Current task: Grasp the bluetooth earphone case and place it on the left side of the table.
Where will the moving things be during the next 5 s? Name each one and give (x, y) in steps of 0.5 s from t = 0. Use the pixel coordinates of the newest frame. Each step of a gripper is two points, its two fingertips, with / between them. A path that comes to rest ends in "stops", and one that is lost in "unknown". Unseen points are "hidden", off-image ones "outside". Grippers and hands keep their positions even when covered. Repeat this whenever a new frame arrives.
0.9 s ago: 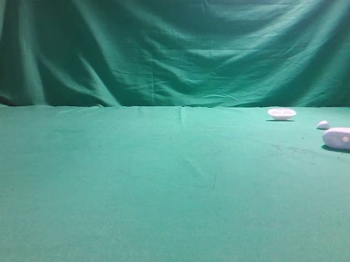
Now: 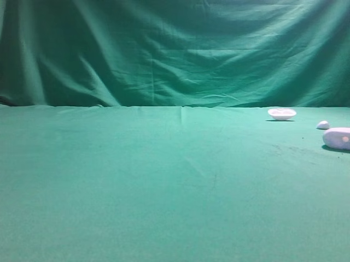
white earphone case: (347, 139) (347, 139) (347, 139) (347, 139) (347, 139) (347, 139) (347, 139) (328, 115) (213, 55) (58, 106) (33, 134)
black robot gripper: outside outside outside outside outside (326, 127)/(349, 127) (324, 147)/(349, 147) (305, 121)/(339, 122) (191, 56)/(233, 54) (33, 111)/(82, 111) (6, 132)/(64, 129)

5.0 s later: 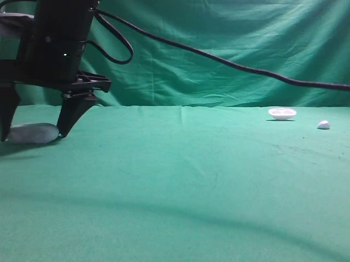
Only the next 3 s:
black robot gripper: (3, 140)/(62, 136) (44, 38)/(81, 45) outside outside outside outside outside

